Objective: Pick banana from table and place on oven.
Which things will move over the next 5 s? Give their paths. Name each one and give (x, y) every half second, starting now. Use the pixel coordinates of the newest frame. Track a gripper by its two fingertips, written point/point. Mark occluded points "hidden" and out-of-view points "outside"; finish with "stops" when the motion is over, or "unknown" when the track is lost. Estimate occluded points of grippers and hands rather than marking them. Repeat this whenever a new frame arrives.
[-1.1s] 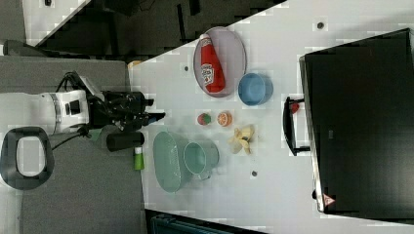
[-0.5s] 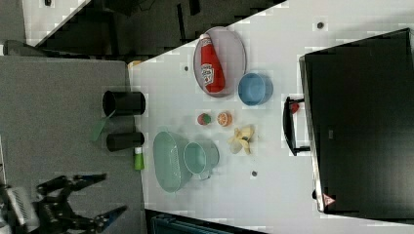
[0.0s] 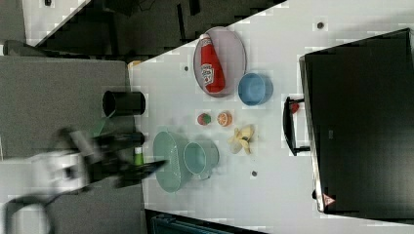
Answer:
peeled yellow toy banana: (242, 139) (242, 139) (242, 139) (242, 139) (225, 138) (204, 138) (183, 137) (161, 151) (181, 153) (246, 143) (310, 133)
black two-finger robot gripper: (167, 162)/(142, 137) (201, 158)/(181, 137) (236, 154)/(219, 136) (251, 154)/(236, 139) (232, 152)/(219, 139) (207, 149)/(196, 137) (182, 147)/(173, 136) (160, 161)/(150, 149) (182, 166)/(169, 153) (250, 158)/(234, 145) (318, 150)/(298, 138)

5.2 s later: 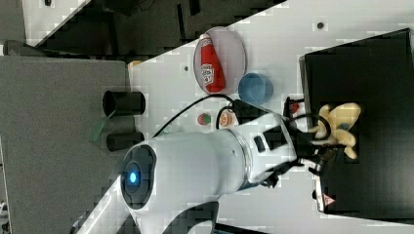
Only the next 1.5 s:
peeled yellow toy banana: (336, 129) (340, 124) (342, 120) (342, 120)
black two-finger robot gripper: (345, 147)/(323, 134) (315, 157)/(286, 148) (262, 162)/(228, 152) (169, 154)/(141, 131)

